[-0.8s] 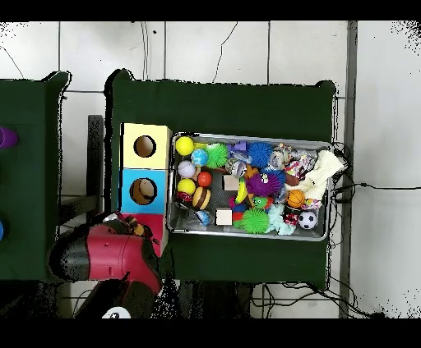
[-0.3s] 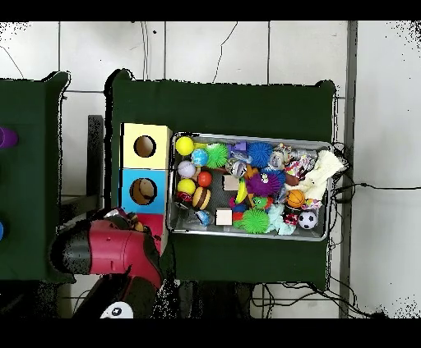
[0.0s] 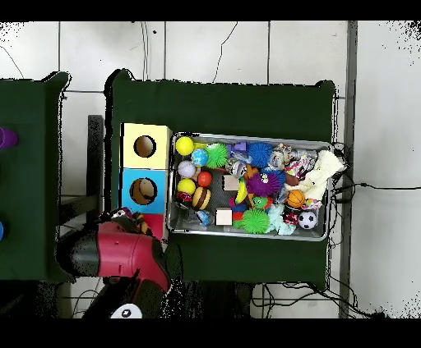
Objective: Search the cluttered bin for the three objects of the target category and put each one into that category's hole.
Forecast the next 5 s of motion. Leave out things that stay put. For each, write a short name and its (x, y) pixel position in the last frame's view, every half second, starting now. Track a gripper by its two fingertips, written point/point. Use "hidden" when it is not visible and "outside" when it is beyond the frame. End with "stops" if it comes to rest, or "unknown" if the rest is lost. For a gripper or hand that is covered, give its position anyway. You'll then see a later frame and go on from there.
toy hot dog: (142, 226) (147, 228) (146, 228) (145, 227) (145, 227) (144, 230) (143, 236) stops
gripper: (143, 217)/(143, 217) (154, 219)/(155, 219) (154, 220)/(154, 220) (148, 220)/(148, 220) (148, 220)/(149, 220) (150, 223)/(150, 223) (151, 234)/(152, 234) (148, 236)/(148, 237) (141, 228)/(149, 238) stops

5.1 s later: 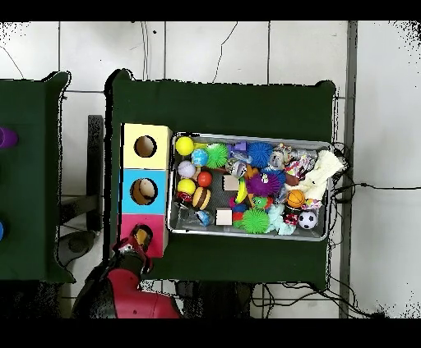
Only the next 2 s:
gripper: (141, 229)/(149, 239) (144, 244)/(151, 255) (147, 250)/(154, 261) (164, 249)/(170, 262) (203, 229)/(206, 242)

